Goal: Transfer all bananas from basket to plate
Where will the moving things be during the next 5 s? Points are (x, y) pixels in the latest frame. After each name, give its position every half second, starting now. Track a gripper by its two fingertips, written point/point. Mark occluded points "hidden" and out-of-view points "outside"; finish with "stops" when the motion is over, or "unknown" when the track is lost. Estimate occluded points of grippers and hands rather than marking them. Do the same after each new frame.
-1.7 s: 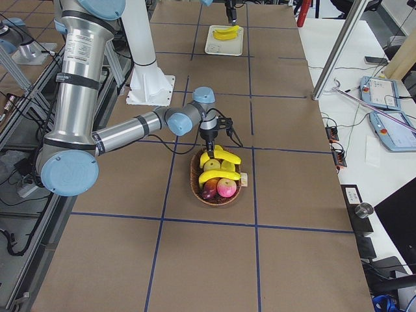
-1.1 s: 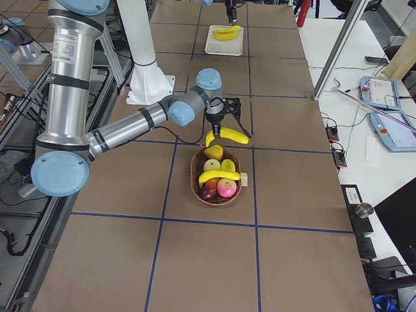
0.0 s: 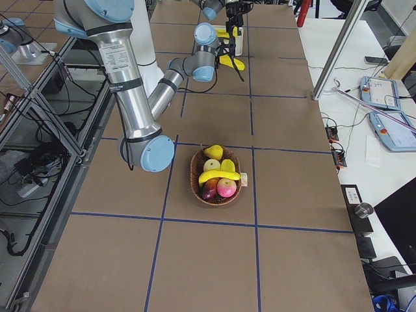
yellow banana: (231, 62) (225, 57) (220, 53) (220, 54) (220, 54) (220, 54) (224, 52) (226, 47) (227, 42) stops
robot's left gripper: (232, 40)/(239, 36) (229, 47)/(236, 42) (224, 54)/(231, 49) (217, 57)/(224, 52) (215, 58)/(221, 53) (217, 59)/(220, 56) (221, 57)/(224, 55) (234, 54)/(236, 52) (234, 44)/(236, 45) (231, 40)/(232, 42) (231, 40)/(232, 42)
robot's right gripper: (219, 55)/(219, 64) (209, 47)/(209, 55) (207, 45)/(207, 54) (207, 45)/(207, 54) (207, 46)/(207, 54) (207, 44)/(207, 54) (206, 38)/(206, 56) (208, 43)/(208, 61) (213, 59)/(212, 76) (219, 65)/(217, 83) (221, 68)/(219, 85)

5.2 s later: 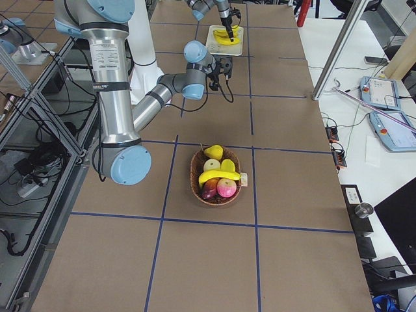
yellow banana: (218, 175) (218, 175) (218, 175) (218, 175) (218, 175) (218, 175) (218, 175) (218, 175) (224, 163) (231, 146) (238, 129)
robot's left gripper: (231, 39)/(232, 41) (227, 32)/(229, 36) (227, 29)/(230, 32) (228, 30)/(231, 33) (227, 32)/(230, 35) stops
robot's right gripper: (222, 69)/(220, 87) (225, 87)/(223, 104) (222, 124)/(223, 142) (217, 151)/(220, 168) (211, 161)/(216, 176) (208, 163)/(213, 177) (207, 168)/(211, 180) (207, 171)/(211, 181) (209, 174)/(212, 181) (216, 163)/(218, 170) (225, 130)/(227, 138)

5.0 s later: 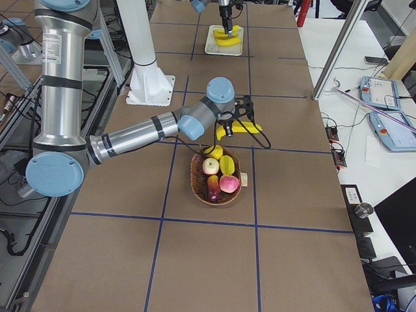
yellow banana: (239, 128) (234, 101) (229, 74) (225, 59) (222, 58) (220, 57) (220, 57) (220, 57) (221, 56) (226, 50) (230, 46)
robot's left gripper: (227, 35)/(230, 37) (229, 40)/(235, 40) (229, 43)/(236, 40) (224, 48)/(230, 43) (218, 53)/(224, 49) (217, 58)/(223, 54) (218, 62)/(223, 59) (219, 62)/(221, 61) (222, 61)/(224, 60) (231, 58)/(233, 58) (235, 49)/(236, 49)
robot's right gripper: (226, 126)/(228, 135) (232, 82)/(232, 90) (219, 58)/(219, 65) (208, 52)/(208, 59) (206, 51)/(206, 58) (206, 50)/(206, 58) (205, 50)/(205, 58) (206, 48)/(206, 57) (205, 41)/(205, 59) (203, 45)/(203, 63) (208, 53)/(208, 71)

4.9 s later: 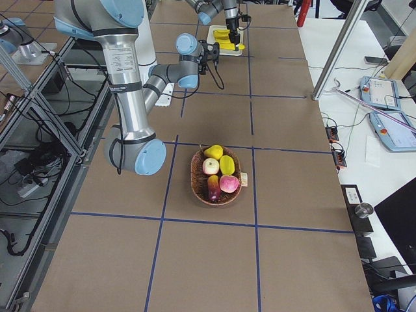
robot's left gripper: (235, 51)/(237, 51) (232, 44)/(233, 45) (231, 43)/(232, 45) (230, 41)/(233, 45) (232, 31)/(234, 36) (239, 7)/(238, 14) outside outside outside stops
robot's right gripper: (207, 52)/(206, 69) (211, 55)/(210, 73) (212, 56)/(211, 74) (214, 58)/(213, 75) (224, 73)/(224, 89) (236, 98)/(240, 112) (250, 129)/(256, 147) (244, 158)/(250, 180) (239, 168)/(244, 190) (236, 177)/(240, 199) (226, 196)/(227, 219)

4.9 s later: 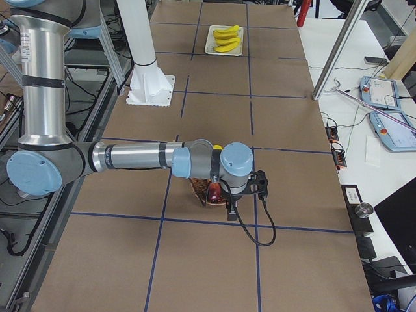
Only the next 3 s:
robot's right gripper: (229, 191)/(231, 214) (220, 205)/(219, 230) stops

